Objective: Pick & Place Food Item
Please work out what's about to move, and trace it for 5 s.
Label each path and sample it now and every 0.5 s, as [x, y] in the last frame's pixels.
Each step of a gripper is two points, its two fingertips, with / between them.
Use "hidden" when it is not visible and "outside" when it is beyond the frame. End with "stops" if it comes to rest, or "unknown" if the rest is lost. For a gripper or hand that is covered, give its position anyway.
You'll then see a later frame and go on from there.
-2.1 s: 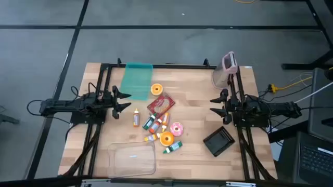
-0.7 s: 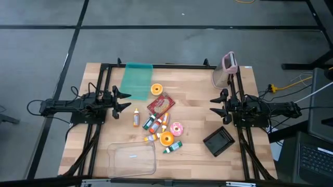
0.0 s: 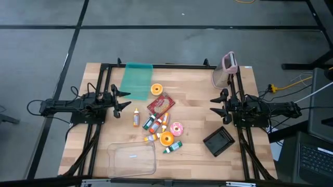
robot's left gripper: [131, 94]/[132, 102] [129, 88]/[131, 95] [128, 86]/[131, 92] [127, 84]/[130, 90] [124, 78]/[127, 85] [125, 78]/[128, 85] [140, 90]/[141, 97] [146, 103]/[144, 109] [147, 107]/[144, 113] stops
robot's right gripper: [210, 108]/[210, 101] [212, 106]/[212, 98] [214, 100]/[214, 93] [204, 92]/[207, 86] [176, 79]/[180, 72] [171, 70]/[175, 63] [170, 72]/[173, 65] [170, 73]/[173, 66] [170, 74]/[172, 67] stops

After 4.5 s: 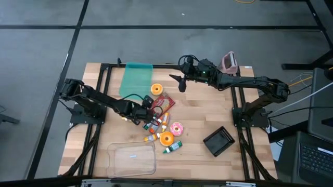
red food packet: [161, 105] [162, 105] [163, 104] [165, 104] [166, 103] [167, 102] [164, 100] [153, 91] [142, 78] [136, 74] [133, 71]
robot's left gripper: [151, 106]/[147, 111] [149, 107]/[145, 111] [152, 105]/[149, 110] [152, 107]/[150, 110] [152, 107]/[152, 107] [159, 105]/[159, 105] [156, 97]/[156, 97] [147, 81]/[147, 81] [141, 72]/[141, 72] [135, 62]/[135, 62] [131, 63]/[131, 63]
robot's right gripper: [169, 75]/[172, 68] [169, 76]/[171, 69] [169, 77]/[171, 70] [169, 77]/[171, 70] [169, 77]/[171, 70] [169, 78]/[171, 70] [171, 76]/[173, 69] [197, 79]/[199, 70] [201, 80]/[203, 71] stops

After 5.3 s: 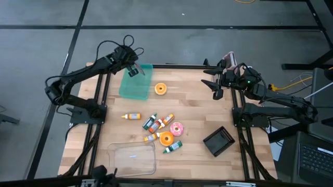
red food packet: [136, 68] [142, 76] [147, 80] stops
teal plastic container: [136, 82] [142, 82] stops
robot's left gripper: [132, 59]/[132, 59] [136, 73]/[136, 73] [141, 82]/[142, 86] [157, 76]/[158, 83] [162, 90]/[162, 97] [164, 96]/[164, 102] [144, 99]/[146, 105] [138, 99]/[143, 101] [142, 105]/[146, 109] [126, 112]/[128, 117] [124, 113]/[124, 118]
robot's right gripper: [201, 80]/[202, 71] [200, 82]/[201, 73] [200, 82]/[201, 74] [199, 83]/[200, 74] [185, 84]/[186, 75] [178, 89]/[178, 81] [179, 91]/[178, 83] [179, 93]/[178, 85] [180, 97]/[178, 89] stops

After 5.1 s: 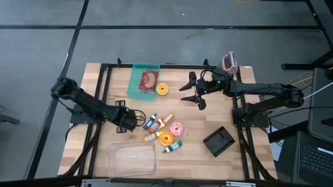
yellow glue bottle: [132, 117] [131, 116] [132, 115] [133, 115] hidden hidden hidden hidden hidden [134, 123] [138, 111]
robot's left gripper: [124, 113]/[124, 119] [126, 113]/[126, 119] [125, 115]/[125, 121] [126, 115]/[127, 121] [129, 115]/[129, 121] [130, 114]/[130, 119] [130, 115]/[130, 118] [123, 110]/[123, 114] [128, 125]/[128, 129] [128, 124]/[129, 129] [127, 97]/[130, 102]

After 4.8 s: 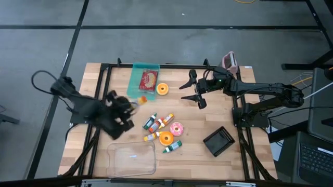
yellow glue bottle: [135, 105] [143, 120] [150, 135] [157, 151] [125, 145] [127, 153] [141, 139] [145, 112] [156, 104] [164, 101] [168, 101]
robot's left gripper: [132, 104]/[135, 108] [124, 120]/[126, 126] [136, 173]/[133, 179] [149, 151]/[149, 155] [117, 149]/[119, 152] [119, 158]/[121, 161] [124, 141]/[125, 145] [141, 108]/[142, 112] [153, 102]/[154, 107] [161, 99]/[162, 104] [162, 99]/[163, 104]
robot's right gripper: [181, 98]/[178, 89] [181, 98]/[178, 89] [180, 97]/[178, 88] [180, 98]/[178, 90] [180, 98]/[178, 90] [180, 99]/[178, 90] [180, 99]/[178, 90] [180, 100]/[178, 91] [176, 102]/[174, 92] [175, 103]/[173, 92] [176, 106]/[173, 93]

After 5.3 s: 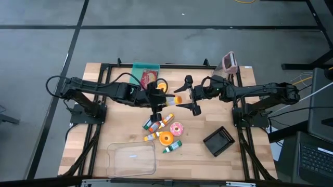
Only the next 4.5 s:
yellow glue bottle: [170, 102] [171, 100] [171, 100] [171, 97] [176, 92] [183, 92] [189, 97] [190, 97] stops
robot's left gripper: [167, 100]/[167, 105] [167, 100]/[168, 104] [167, 100]/[168, 104] [166, 98]/[167, 104] [152, 92]/[156, 99] [152, 97]/[157, 104] [168, 101]/[170, 109] [177, 92]/[179, 100] [181, 93]/[182, 101] [180, 93]/[182, 105]
robot's right gripper: [176, 106]/[173, 93] [176, 105]/[173, 93] [175, 102]/[174, 96] [174, 100]/[174, 95] [178, 93]/[177, 87] [189, 95]/[188, 88] [196, 99]/[194, 92] [197, 100]/[195, 93] stops

